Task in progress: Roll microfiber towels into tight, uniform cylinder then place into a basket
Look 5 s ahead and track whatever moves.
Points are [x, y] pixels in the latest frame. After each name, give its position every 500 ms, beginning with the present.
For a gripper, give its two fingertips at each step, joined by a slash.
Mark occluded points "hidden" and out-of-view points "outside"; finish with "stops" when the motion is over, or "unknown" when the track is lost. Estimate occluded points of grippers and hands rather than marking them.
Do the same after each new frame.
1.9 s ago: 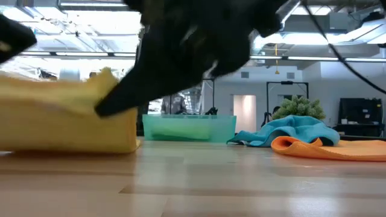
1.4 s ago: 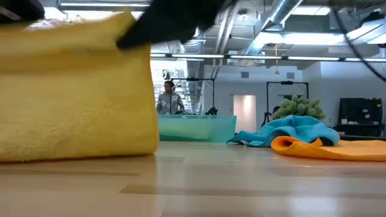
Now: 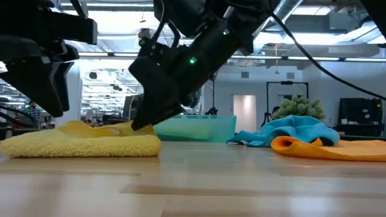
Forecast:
yellow microfiber towel: [82, 141] [82, 141] [82, 141] [82, 141] [82, 141] [83, 141] [86, 141] [90, 141] stops
robot's left gripper: [67, 109]/[61, 115] [67, 102]/[55, 108] [86, 94]/[76, 98] [82, 127]/[75, 132] [80, 130]/[73, 134] [85, 130]/[80, 134] [84, 132]/[78, 136] [83, 132]/[77, 137] [83, 132]/[77, 137] [80, 135]/[73, 140] [79, 136]/[71, 141]
robot's right gripper: [133, 124]/[142, 124] [160, 94]/[165, 95] [125, 122]/[130, 120] [120, 114]/[122, 115] [124, 118]/[124, 119] [114, 113]/[114, 114] [114, 137]/[114, 137] [119, 117]/[120, 117] [117, 119]/[118, 119] [110, 111]/[111, 111] [108, 125]/[108, 125]

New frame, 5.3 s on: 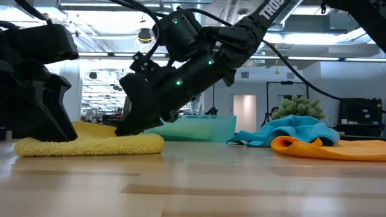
robot's left gripper: [77, 137]/[69, 143] [71, 141]/[61, 147] [72, 126]/[59, 132] [17, 84]/outside outside [27, 98]/outside [23, 108]/outside [32, 128]/outside [53, 144]/[21, 165] [53, 151]/[34, 165] [39, 153]/[35, 156]
robot's right gripper: [117, 130]/[118, 130] [133, 136]/[134, 136] [140, 109]/[141, 109] [188, 101]/[188, 101] [247, 91]/[247, 90] [222, 72]/[223, 71] [179, 100]/[179, 94] [141, 136]/[141, 121] [148, 147]/[147, 136] [148, 159]/[147, 151] [146, 155]/[146, 153]

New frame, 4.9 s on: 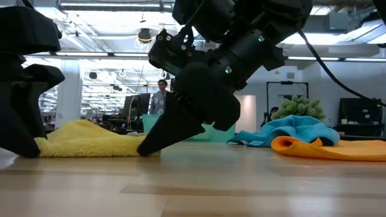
yellow microfiber towel: [93, 141] [86, 140] [92, 142] [102, 142] [113, 143] [113, 143] [112, 143] [109, 143] [105, 142] [89, 142] [86, 142]
robot's left gripper: [44, 156]/[37, 160] [19, 148]/[17, 148] [25, 145]/[25, 145] [50, 124]/[50, 124] [66, 127]/[65, 127] [53, 124]/[44, 124] [54, 119]/[34, 124] [69, 150]/[47, 164] [49, 160]/[48, 161] [18, 142]/[18, 142] [18, 133]/[18, 133]
robot's right gripper: [146, 157]/[147, 154] [135, 133]/[135, 133] [145, 137]/[146, 137] [145, 135]/[145, 136] [151, 142]/[152, 143] [151, 143]/[151, 144] [149, 141]/[150, 143] [146, 138]/[150, 146] [166, 120]/[166, 127] [186, 74]/[169, 79] [156, 112]/[146, 105]

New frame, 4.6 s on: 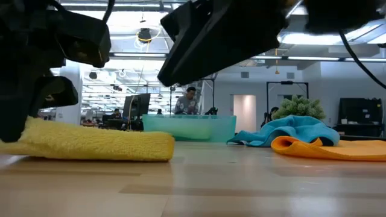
yellow microfiber towel: [86, 142] [86, 142] [86, 141] [88, 142] [99, 146] [98, 143] [100, 143] [120, 144] [141, 145] [144, 144] [144, 143]
robot's left gripper: [20, 139]/[19, 138] [20, 132]/[20, 132] [25, 130]/[25, 130] [28, 131]/[28, 131] [24, 142]/[15, 137] outside [27, 117]/outside [67, 139]/[50, 147] [94, 145]/[83, 152] [92, 149]/[80, 155] [90, 151]/[80, 156]
robot's right gripper: [179, 82]/[165, 83] [167, 136]/[153, 127] [162, 161]/[143, 145] [153, 165]/[150, 163] [160, 150]/[160, 151] [160, 143]/[160, 144] [159, 141]/[159, 142] [161, 142]/[161, 143] [164, 143]/[164, 144] [170, 133]/[170, 150] [208, 96]/[202, 110]

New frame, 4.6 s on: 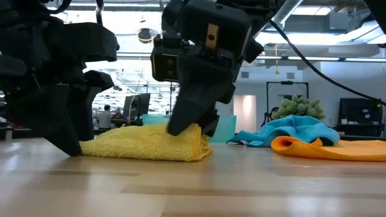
yellow microfiber towel: [144, 143] [145, 143] [145, 142] [145, 142] [146, 142] [146, 142] [145, 143] [144, 143] [141, 143] [138, 143] [136, 143]
robot's left gripper: [91, 149]/[80, 155] [90, 151]/[80, 156] [89, 151]/[80, 156] [89, 151]/[80, 156] [90, 152]/[83, 155] [90, 152]/[83, 156] [89, 152]/[82, 156] [88, 152]/[82, 156] [88, 153]/[81, 156] [86, 153]/[79, 157] [88, 152]/[73, 160]
robot's right gripper: [176, 128]/[175, 146] [220, 86]/[211, 98] [240, 104]/[220, 103] [210, 134]/[189, 124] [194, 138]/[178, 127] [198, 118]/[179, 109] [191, 164]/[175, 151] [189, 145]/[176, 136] [190, 163]/[182, 154] [187, 165]/[185, 163] [186, 162]/[186, 162]

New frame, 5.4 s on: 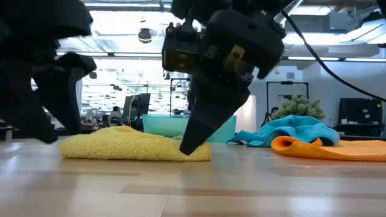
yellow microfiber towel: [135, 145] [131, 144] [146, 144] [148, 144] [136, 145] [133, 146] [135, 146] [149, 147] [167, 148] [142, 148] [134, 136]
robot's left gripper: [83, 130]/[62, 139] [90, 107]/[62, 119] [109, 138]/[91, 154] [107, 136]/[89, 152] [107, 116]/[86, 131] [104, 124]/[79, 141] [95, 141]/[64, 158] [107, 155]/[85, 171] [117, 160]/[113, 163] [77, 151]/[76, 151] [67, 134]/[67, 133]
robot's right gripper: [186, 150]/[186, 150] [179, 136]/[178, 137] [182, 134]/[182, 135] [183, 134]/[183, 135] [183, 134]/[183, 135] [186, 136]/[186, 137] [188, 138]/[188, 139] [192, 139]/[192, 140] [200, 142]/[199, 143] [212, 143]/[211, 144] [212, 121]/[211, 122]

